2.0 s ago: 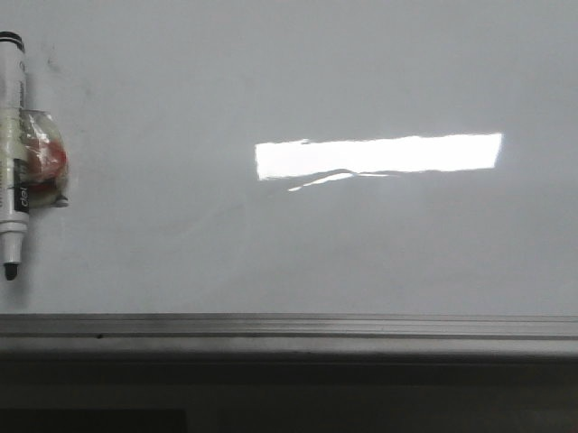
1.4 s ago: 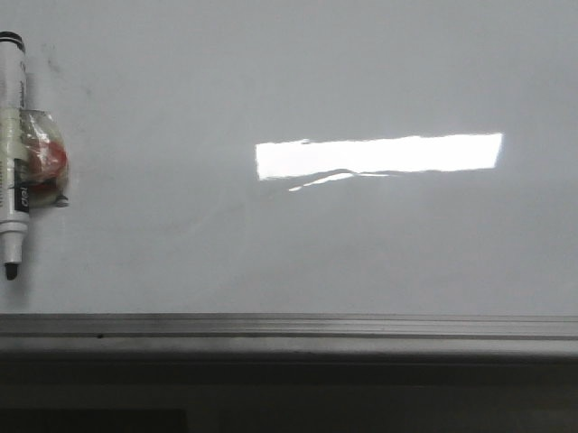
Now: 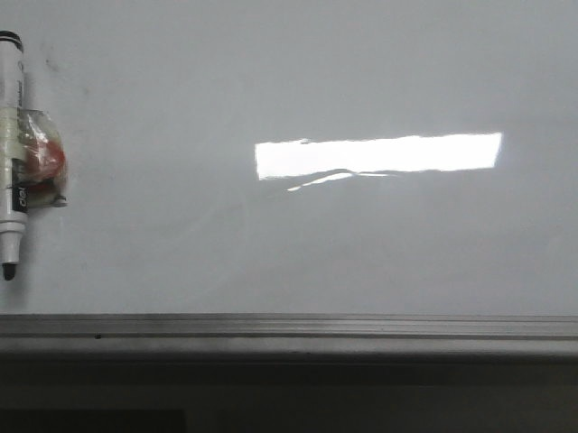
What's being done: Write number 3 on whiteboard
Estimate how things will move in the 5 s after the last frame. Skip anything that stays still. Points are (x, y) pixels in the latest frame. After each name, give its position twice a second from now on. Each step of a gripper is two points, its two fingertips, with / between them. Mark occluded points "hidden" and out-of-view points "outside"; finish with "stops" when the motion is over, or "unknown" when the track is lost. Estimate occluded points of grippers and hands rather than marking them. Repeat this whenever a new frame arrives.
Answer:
white marker with taped red magnet: (23, 154) (23, 154) (23, 154) (25, 154) (43, 148) (97, 114) (150, 79) (157, 80) (177, 54) (236, 6) (288, 27)
left gripper: outside outside outside (19, 183)/(11, 153) (70, 206)/(29, 181) (98, 186)/(63, 150) (126, 166)/(97, 119) (130, 171)/(103, 121) (106, 176)/(77, 121) (69, 170)/(37, 107) (63, 161)/(31, 99)
right gripper: outside outside outside outside outside outside (277, 49)/(339, 54) (145, 52)/(225, 49) (141, 40)/(190, 43) outside outside

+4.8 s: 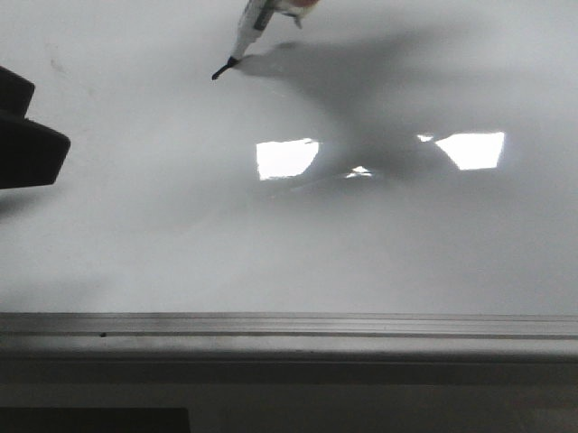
white marker with taped red magnet: (275, 9) (307, 54) (213, 83) (135, 104) (119, 88) (92, 78) (64, 114) (48, 136) stops
left gripper: (63, 161)/(31, 99) (63, 161)/(31, 99) (100, 170)/(67, 107) (129, 175)/(94, 114) (122, 159)/(84, 120) (113, 131)/(72, 136) (92, 153)/(47, 161) (79, 166)/(32, 176) outside outside outside
right gripper: outside (316, 1)/(349, 2) (202, 23)/(251, 24) (108, 38)/(170, 39) (99, 27)/(158, 27) outside outside outside outside outside outside

